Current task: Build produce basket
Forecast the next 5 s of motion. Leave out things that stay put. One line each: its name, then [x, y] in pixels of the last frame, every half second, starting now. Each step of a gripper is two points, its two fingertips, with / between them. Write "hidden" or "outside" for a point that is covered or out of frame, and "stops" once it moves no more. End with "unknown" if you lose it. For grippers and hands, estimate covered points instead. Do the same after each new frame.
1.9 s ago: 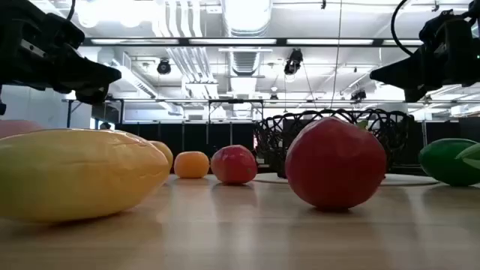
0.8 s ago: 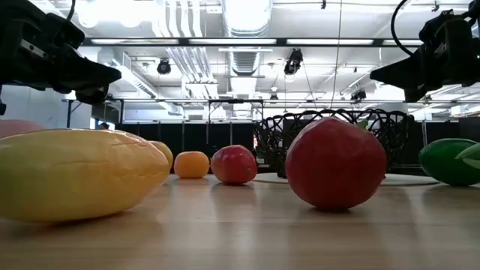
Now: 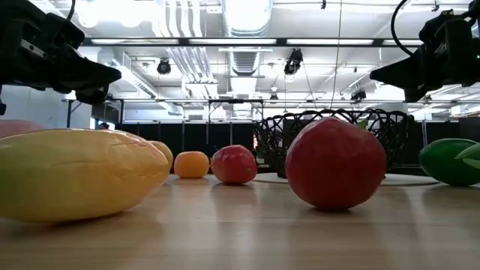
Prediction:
pink dragon fruit: [478, 157] [478, 157] [478, 157] [478, 157] [478, 157] [478, 157] [478, 157] [478, 160] [478, 173] [477, 173] [449, 123]
robot's right gripper: [369, 97]/[369, 97] [369, 97]/[369, 97] [369, 96]/[369, 96] [369, 75]/[369, 75] [375, 75]/[375, 75] [424, 129]/[427, 137] outside outside outside outside [382, 101]/[382, 101]

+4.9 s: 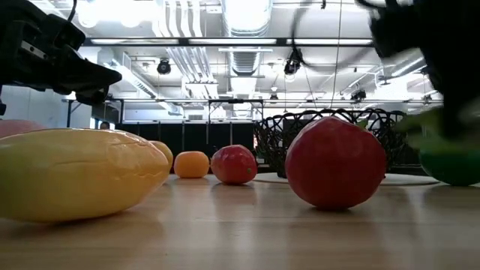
pink dragon fruit: [469, 131] [368, 90] [308, 91] [310, 133] [308, 141] stops
green avocado: [455, 162] [455, 162] [455, 162] [455, 162] [455, 162] [455, 162] [455, 162] [455, 162] [455, 162] [455, 162] [453, 148]
robot's right gripper: [424, 144]/[424, 144] [312, 22]/[312, 22] [297, 76]/[297, 76] [295, 113]/[295, 113] [298, 111]/[307, 111] [309, 78]/[319, 81] [338, 60]/[344, 69] [464, 122]/[457, 126] [477, 143]/[464, 139] [446, 171]/[426, 159] [454, 189]/[443, 180]

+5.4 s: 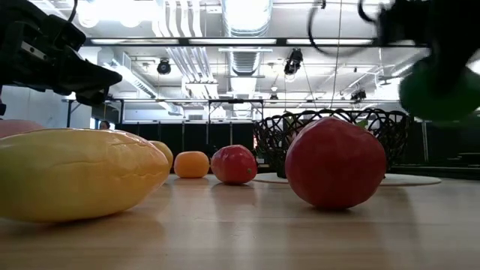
green avocado: [440, 92] [335, 98] hidden hidden hidden hidden [345, 155] stops
round red pomegranate: [335, 164] [335, 164] [335, 164] [335, 164] [335, 164] [325, 163] [280, 162] [257, 162] [255, 162] [239, 163] [246, 140]
robot's right gripper: [418, 100]/[409, 120] [317, 111]/[333, 114] [332, 141]/[353, 142] [330, 134]/[353, 132] [302, 87]/[315, 90] [350, 115]/[334, 129] [342, 173]/[331, 161] [284, 179]/[295, 171] [230, 155]/[263, 161] [211, 183]/[227, 159] [214, 157]/[228, 144]

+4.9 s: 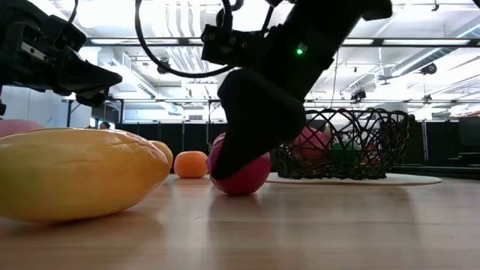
round red pomegranate: [239, 164] [275, 47] [298, 127] [299, 149] [299, 152] stops
long yellow mango: [71, 175] [71, 175] [71, 175] [71, 175] [71, 175] [71, 175] [71, 175] [79, 172] [187, 130] [294, 89] [341, 94]
robot's right gripper: [210, 175]/[224, 160] [260, 59]/[278, 56] [275, 124]/[294, 126] [269, 126]/[292, 129] [263, 77]/[285, 82] [210, 11]/[230, 36] [84, 106]/[104, 100] [93, 196]/[96, 157] [157, 174]/[162, 155] [293, 72]/[301, 68] [341, 121]/[354, 122]

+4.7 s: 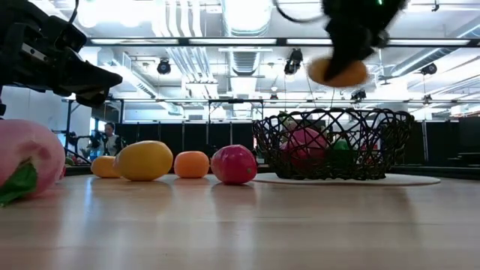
long yellow mango: [337, 72] [343, 108] [348, 145] [348, 156] stops
oblong red mango: [234, 164] [234, 164] [234, 164] [234, 164] [234, 164] [234, 164] [243, 165] [260, 82] [282, 52] [314, 101] [332, 139]
robot's right gripper: [326, 92]/[337, 90] [342, 130]/[359, 131] [333, 148]/[352, 147] [312, 93]/[332, 99] [229, 63]/[252, 72] [199, 148]/[224, 133] [209, 178]/[226, 167] [201, 119]/[213, 109] [286, 65]/[295, 58] [297, 125]/[304, 124] [297, 133]/[305, 133]

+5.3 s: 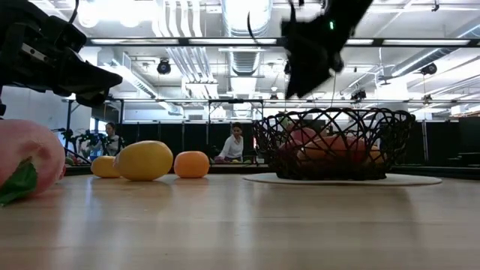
pink peach with leaf: [18, 159] [18, 159] [18, 159] [18, 159] [18, 159] [18, 159] [14, 160] [9, 159] [3, 157] stops
robot's left gripper: [117, 87]/[117, 87] [117, 87]/[117, 87] [117, 87]/[117, 87] [118, 30]/[118, 30] [108, 58]/[96, 51] [51, 86]/outside [62, 144]/outside [37, 160]/outside [19, 135]/outside [3, 113]/outside outside
robot's right gripper: [282, 99]/[295, 98] [280, 6]/[291, 33] [217, 126]/[244, 131] [180, 76]/[212, 84] [178, 102]/[212, 107] [178, 101]/[212, 108] [178, 103]/[211, 109] [177, 104]/[211, 110] [177, 105]/[211, 110] [182, 115]/[215, 119] [181, 117]/[214, 122]

